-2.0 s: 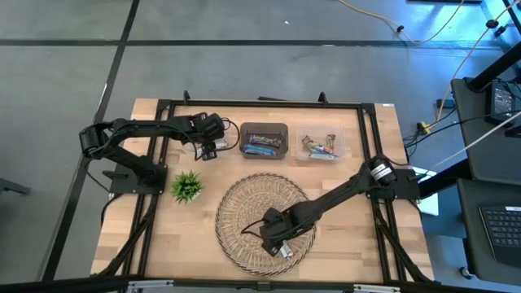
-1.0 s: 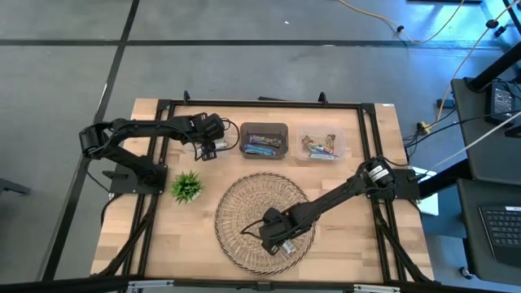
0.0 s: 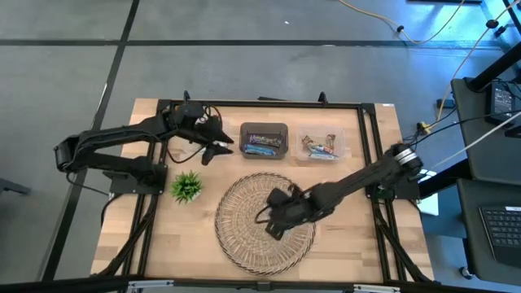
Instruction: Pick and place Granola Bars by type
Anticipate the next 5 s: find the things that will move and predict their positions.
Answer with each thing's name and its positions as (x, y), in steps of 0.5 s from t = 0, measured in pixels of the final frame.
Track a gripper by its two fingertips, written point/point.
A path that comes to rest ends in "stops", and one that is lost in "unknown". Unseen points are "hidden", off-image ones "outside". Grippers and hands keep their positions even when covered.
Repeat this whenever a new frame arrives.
silver-wrapped granola bar: hidden (276, 162) (265, 155) (261, 157) (260, 158) (258, 159) (256, 161) (248, 157) (219, 147) (212, 141) (208, 142)
robot's left gripper: (233, 143)/(233, 152) (258, 161)/(255, 171) (270, 165)/(268, 176) (270, 160)/(268, 175) (270, 160)/(268, 175) (270, 160)/(267, 175) (269, 160)/(268, 169) (267, 161)/(266, 166) (241, 140)/(242, 144) (205, 135)/(207, 139) (204, 143)/(205, 147)
robot's right gripper: (270, 216)/(273, 211) (269, 161)/(272, 155) (259, 157)/(262, 149) (258, 161)/(261, 154) (258, 162)/(260, 155) (254, 164)/(256, 157) (252, 166)/(254, 159) (253, 166)/(255, 158) (277, 165)/(283, 147) (285, 168)/(292, 151) (284, 168)/(291, 151)

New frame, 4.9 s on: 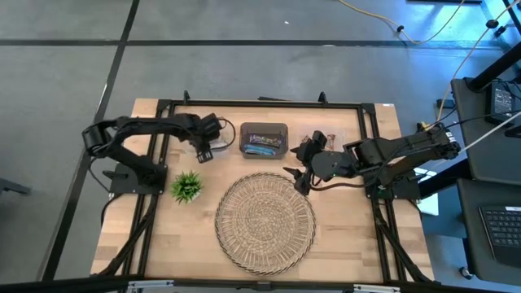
robot's left gripper: (204, 142)/(206, 146) (202, 142)/(204, 146) (198, 142)/(200, 146) (202, 142)/(203, 146) (202, 142)/(204, 148) (216, 131)/(219, 138) (206, 139)/(208, 146) (193, 138)/(194, 145) (201, 141)/(202, 148) stops
robot's right gripper: (284, 168)/(291, 151) (285, 168)/(292, 151) (285, 168)/(292, 151) (285, 168)/(292, 151) (286, 169)/(292, 151) (285, 170)/(290, 153) (303, 168)/(305, 153) (321, 167)/(321, 153) (330, 166)/(329, 152) (334, 166)/(333, 152) (333, 163)/(333, 150)

